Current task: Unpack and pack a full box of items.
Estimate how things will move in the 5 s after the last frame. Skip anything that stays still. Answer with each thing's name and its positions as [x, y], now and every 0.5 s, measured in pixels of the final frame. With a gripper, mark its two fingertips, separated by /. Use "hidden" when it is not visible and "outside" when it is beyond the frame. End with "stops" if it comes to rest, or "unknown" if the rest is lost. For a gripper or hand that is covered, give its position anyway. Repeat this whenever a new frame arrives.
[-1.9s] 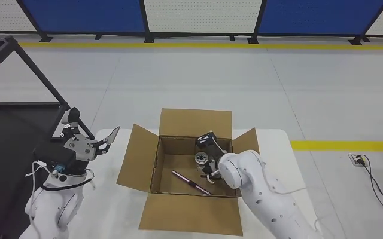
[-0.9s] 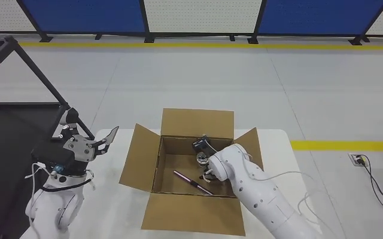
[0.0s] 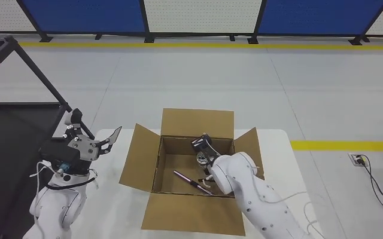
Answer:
blue spray can: hidden hidden hidden hidden [297, 147] [299, 152] [298, 164] [296, 169] [294, 171] [293, 174] [293, 175]
robot's left gripper: [72, 109]/[123, 129] [76, 108]/[126, 129] [80, 110]/[129, 131] [96, 112]/[140, 138] [105, 110]/[146, 137] stops
robot's right gripper: [206, 166]/[216, 160] [207, 166]/[218, 159] [204, 162]/[216, 154] [243, 147]/[259, 142] [290, 146]/[307, 147] [293, 150]/[309, 151] [291, 162]/[305, 162] [289, 168]/[303, 169] [289, 168]/[303, 171] [291, 171]/[304, 174] [287, 172]/[303, 175]

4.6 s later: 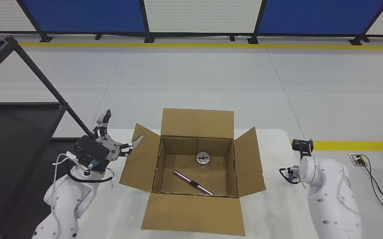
robot's left gripper: [105, 109]/[146, 137] [105, 109]/[146, 137] [105, 109]/[146, 137] [105, 109]/[146, 136] [100, 108]/[143, 135] [68, 109]/[118, 130] [71, 112]/[120, 133] [78, 111]/[125, 135] [76, 112]/[124, 134] [79, 112]/[127, 135] [77, 114]/[126, 137]
robot's right gripper: [290, 171]/[303, 174] [285, 172]/[307, 176] [288, 160]/[330, 167] [268, 148]/[315, 137] [260, 152]/[304, 140] [203, 157]/[233, 131] [190, 169]/[215, 144] [191, 173]/[216, 151] [189, 174]/[215, 157] [187, 168]/[215, 156] [188, 165]/[216, 156]

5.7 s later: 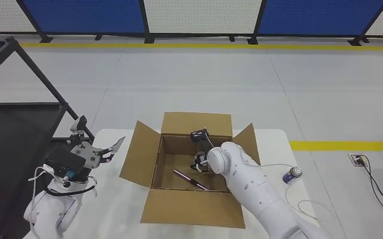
silver cylindrical metal part: [201, 159] [200, 159] [198, 158] [199, 157] [201, 155] [216, 156] [253, 157] [290, 159] [283, 179] [279, 185] [274, 183]
robot's left gripper: [78, 116]/[127, 139] [82, 117]/[129, 140] [86, 116]/[133, 141] [89, 116]/[134, 141] [93, 116]/[137, 143] [96, 118]/[140, 146] [99, 118]/[141, 146] [108, 116]/[148, 146] [114, 115]/[152, 145] [114, 115]/[152, 146] [108, 117]/[148, 147]
robot's right gripper: [191, 163]/[208, 158] [192, 163]/[204, 159] [191, 161]/[203, 155] [190, 159]/[203, 152] [193, 158]/[207, 150] [190, 156]/[205, 146] [212, 153]/[232, 138] [280, 151]/[300, 146] [273, 188]/[290, 184] [269, 186]/[285, 182] [265, 184]/[281, 182]

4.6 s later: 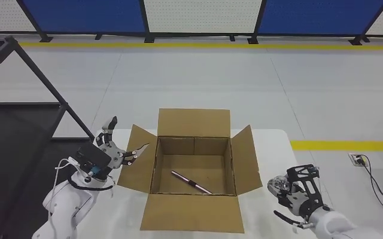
robot's left gripper: [111, 116]/[150, 146] [109, 117]/[148, 147] [108, 118]/[148, 149] [106, 119]/[147, 150] [107, 120]/[148, 151] [112, 120]/[152, 154] [100, 122]/[144, 155] [98, 123]/[142, 157] [47, 138]/[100, 161] [38, 144]/[92, 166] [47, 141]/[97, 167]
robot's right gripper: [268, 186]/[285, 182] [265, 183]/[280, 182] [264, 182]/[279, 182] [265, 181]/[281, 182] [263, 183]/[297, 185] [275, 192]/[315, 181] [267, 185]/[306, 166] [251, 182]/[290, 151] [194, 169]/[223, 128] [183, 162]/[209, 131] [181, 162]/[206, 132]

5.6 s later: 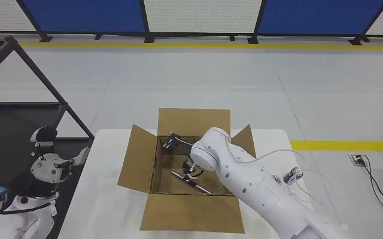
metal rod with black band: [191, 183] [191, 183] [191, 183] [191, 183] [191, 183] [191, 183] [191, 183] [191, 183] [192, 181] [193, 179] [195, 175]
robot's right gripper: [179, 177]/[199, 148] [180, 179]/[200, 151] [185, 188]/[202, 159] [187, 188]/[200, 163] [189, 187]/[198, 168] [191, 186]/[197, 171] [189, 184]/[195, 169] [190, 189]/[196, 174] [193, 184]/[195, 179] [194, 184]/[195, 180] [194, 178]/[196, 175]

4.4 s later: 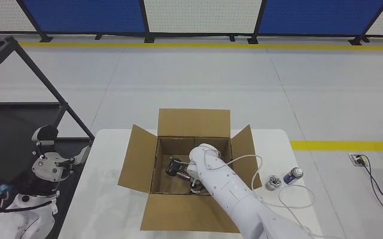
metal rod with black band: [193, 180] [194, 176] [196, 171] [198, 166] [201, 174] [203, 179] [200, 174] [199, 168] [199, 162] [198, 159] [215, 156]
robot's right gripper: [194, 183]/[195, 180] [194, 180]/[196, 176] [194, 173]/[196, 170] [193, 168]/[195, 164] [194, 169]/[195, 166] [203, 184]/[205, 180] [200, 179]/[201, 175] [195, 167]/[197, 163] [197, 162]/[200, 158] [193, 163]/[196, 159] [199, 162]/[203, 157]

